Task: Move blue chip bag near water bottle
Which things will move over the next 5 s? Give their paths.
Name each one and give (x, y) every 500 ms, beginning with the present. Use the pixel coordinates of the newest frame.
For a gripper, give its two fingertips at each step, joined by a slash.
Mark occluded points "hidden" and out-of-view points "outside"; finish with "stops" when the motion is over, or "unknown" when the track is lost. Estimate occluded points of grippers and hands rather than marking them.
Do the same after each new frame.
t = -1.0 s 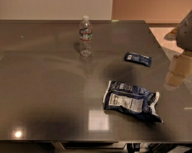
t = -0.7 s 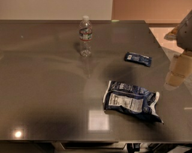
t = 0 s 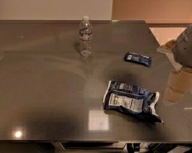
blue chip bag: (131, 101) (131, 101) (131, 101) (131, 101) (131, 101) (130, 101) (126, 97) (118, 89) (104, 79) (92, 71) (84, 66)
robot gripper: (157, 50)/(166, 104) (151, 62)/(160, 117) (145, 69)/(153, 122) (142, 74)/(150, 124) (140, 81)/(146, 121) (139, 89)/(144, 114) (133, 88)/(138, 103) (124, 82)/(128, 89) (109, 72)/(112, 79) (98, 64)/(100, 71) (89, 59)/(91, 65)

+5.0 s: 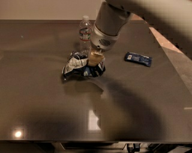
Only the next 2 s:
blue chip bag: (84, 66) (80, 64) (79, 61) (79, 60) (81, 65)
robot gripper: (89, 59)/(91, 65) (85, 57)/(87, 63) (83, 54)/(85, 59) (83, 52)/(85, 58) (83, 54)/(85, 63)

